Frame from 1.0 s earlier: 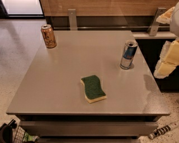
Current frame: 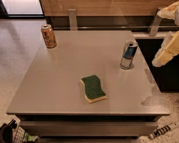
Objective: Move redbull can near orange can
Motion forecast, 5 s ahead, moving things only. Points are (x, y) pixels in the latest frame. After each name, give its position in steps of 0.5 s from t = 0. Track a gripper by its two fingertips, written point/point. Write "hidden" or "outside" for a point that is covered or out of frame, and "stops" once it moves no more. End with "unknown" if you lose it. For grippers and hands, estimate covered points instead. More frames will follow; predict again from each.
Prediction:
robot gripper: (154, 64)/(158, 14) (154, 63)/(160, 18) (155, 63)/(162, 22) (151, 65)/(158, 29) (145, 64)/(153, 32) (142, 63)/(151, 33) (137, 65)/(147, 37) (131, 66)/(141, 44) (124, 67)/(134, 49) (123, 61)/(129, 51) (122, 59)/(127, 52)

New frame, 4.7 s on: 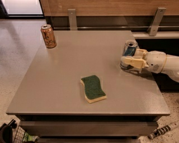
blue Red Bull can: (129, 55) (128, 54) (127, 54) (119, 40) (106, 26) (88, 23) (72, 26) (61, 31) (58, 36) (57, 40) (57, 40)
robot gripper: (122, 59)/(127, 52) (122, 59)/(127, 51) (121, 59)/(126, 51) (113, 44)/(118, 37) (100, 31)/(104, 24) (82, 28)/(86, 21) (67, 30)/(71, 23) (56, 35)/(60, 29) (53, 40)/(57, 34) (52, 43)/(56, 37) (52, 43)/(56, 37)

